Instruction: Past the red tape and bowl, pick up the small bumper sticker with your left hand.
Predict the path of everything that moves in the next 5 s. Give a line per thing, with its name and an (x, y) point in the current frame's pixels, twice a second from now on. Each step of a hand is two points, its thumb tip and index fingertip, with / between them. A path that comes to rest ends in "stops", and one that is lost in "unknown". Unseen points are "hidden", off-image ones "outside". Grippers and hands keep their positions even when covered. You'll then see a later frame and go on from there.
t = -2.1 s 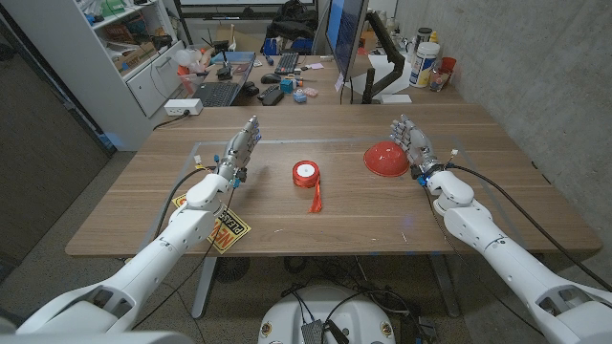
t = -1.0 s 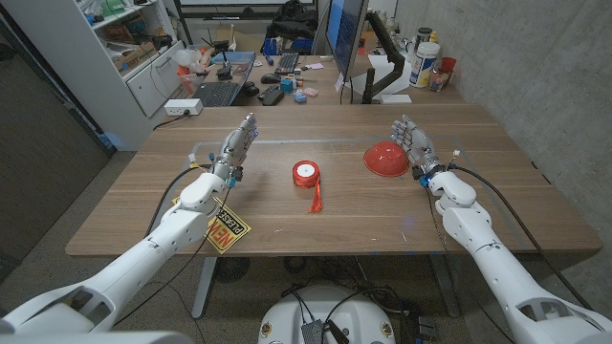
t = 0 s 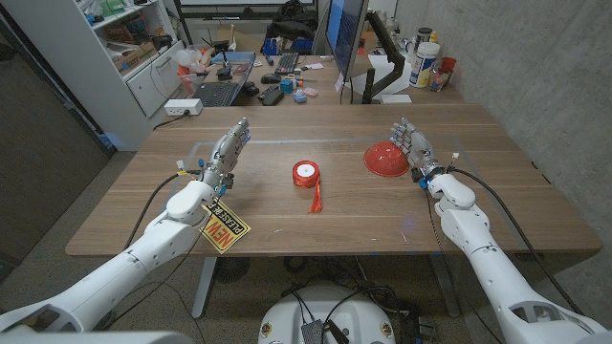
left robot hand: (247, 124)/(245, 118) (246, 126)/(245, 120) (245, 126)/(243, 120) (245, 125)/(240, 120) (245, 126)/(238, 121) (243, 130)/(233, 122) (241, 135)/(230, 126) (241, 143)/(229, 133) (241, 150)/(228, 139) (239, 156)/(225, 145) (234, 161)/(218, 150)

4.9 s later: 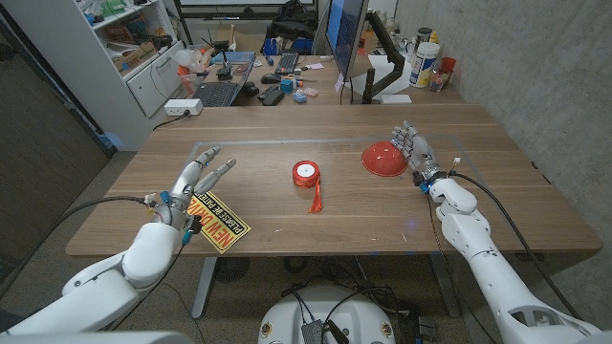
left robot hand: (234, 161)/(219, 149) (229, 167)/(212, 156) (223, 173)/(205, 162) (218, 180)/(198, 168) (215, 184)/(193, 173) (211, 188)/(188, 177) (209, 191)/(186, 180) (209, 195)/(185, 183) (209, 199)/(185, 187) stops

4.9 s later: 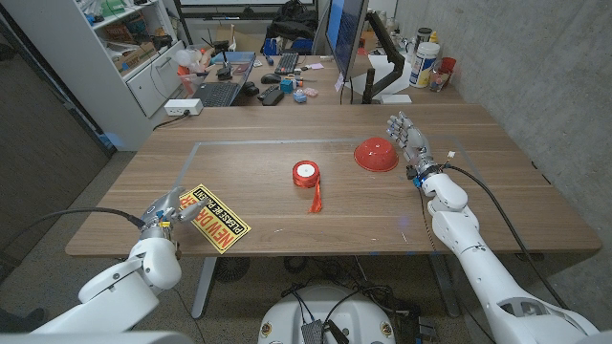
left robot hand: (208, 201)/(184, 188) (209, 201)/(185, 188) (210, 202)/(188, 188) (212, 204)/(190, 192) (212, 207)/(193, 195) (215, 209)/(196, 197) (216, 210)/(197, 198) (217, 208)/(199, 197) (217, 207)/(201, 197) stops

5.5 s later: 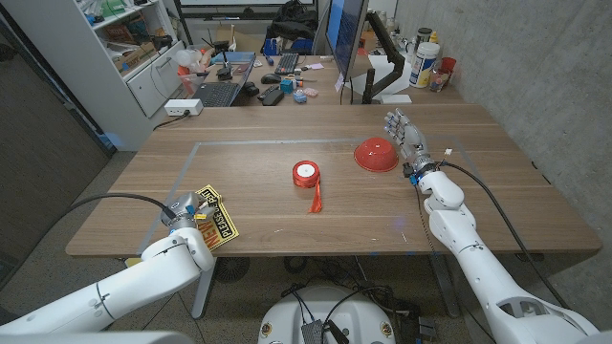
yellow bumper sticker: (207, 218) (209, 217) (213, 215) (216, 214) (216, 211) (216, 206) (217, 200) (218, 193) (221, 185) (221, 180) (222, 175)
left robot hand: (215, 207)/(206, 200) (215, 205)/(207, 198) (214, 202)/(208, 194) (214, 198)/(208, 190) (213, 193)/(208, 186) (213, 188)/(208, 180) (213, 183)/(208, 174) (214, 177)/(209, 168) (214, 171)/(209, 161) (214, 167)/(209, 157) (214, 163)/(208, 153)

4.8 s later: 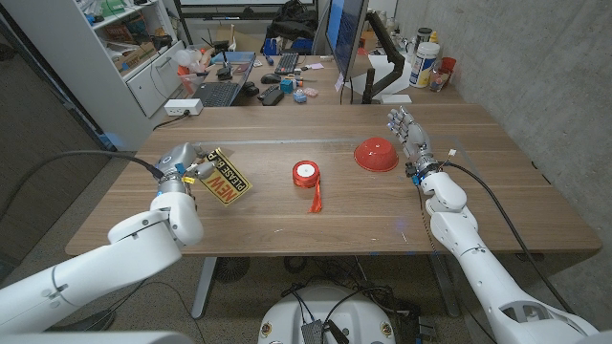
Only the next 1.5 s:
yellow bumper sticker: (222, 177) (221, 171) (220, 164) (220, 161)
left robot hand: (214, 165)/(208, 155) (213, 159)/(207, 149) (212, 154)/(206, 142) (211, 150)/(206, 139)

